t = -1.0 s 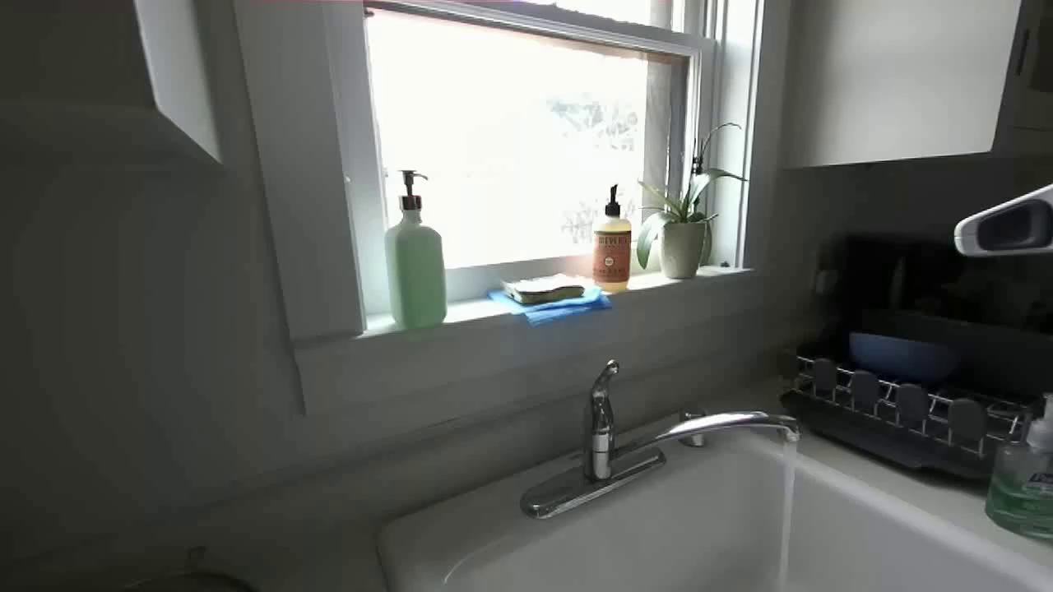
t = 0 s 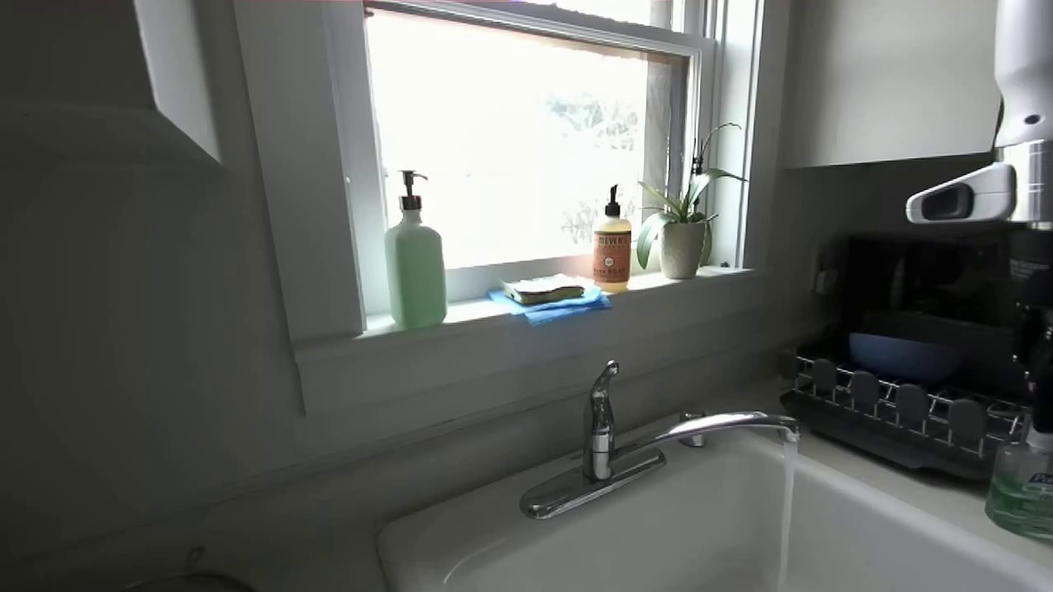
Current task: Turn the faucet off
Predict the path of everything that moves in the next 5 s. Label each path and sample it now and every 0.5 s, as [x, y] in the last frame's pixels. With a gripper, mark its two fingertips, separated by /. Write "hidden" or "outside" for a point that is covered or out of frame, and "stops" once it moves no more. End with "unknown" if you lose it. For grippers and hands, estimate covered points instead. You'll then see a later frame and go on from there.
gripper: outside [969, 361]/[1016, 410] [873, 317]/[882, 350] [789, 320]/[777, 349] [791, 317]/[778, 346] [771, 309]/[752, 334] [702, 313]/[674, 340] [632, 334]/[611, 350] [594, 358]/[591, 360] [599, 361]/[599, 362] [607, 371]/[607, 371]

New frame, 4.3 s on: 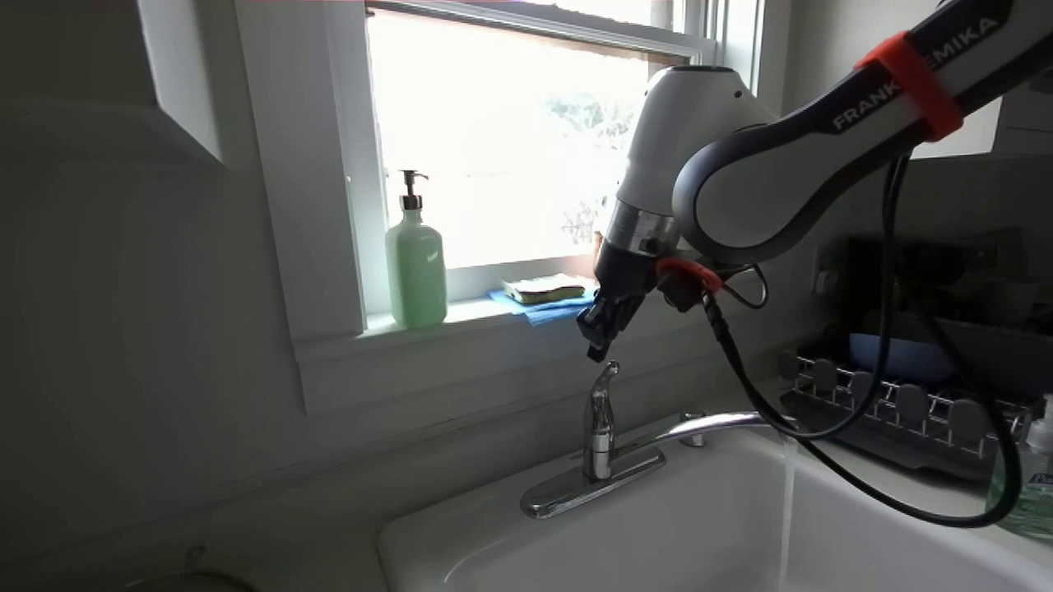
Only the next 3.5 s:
gripper: [595, 359]/[595, 359] [604, 368]/[604, 368] [620, 384]/[620, 384] [634, 399]/[634, 400] [634, 396]/[634, 396] [658, 346]/[648, 356] [715, 301]/[694, 325] [760, 283]/[738, 307]

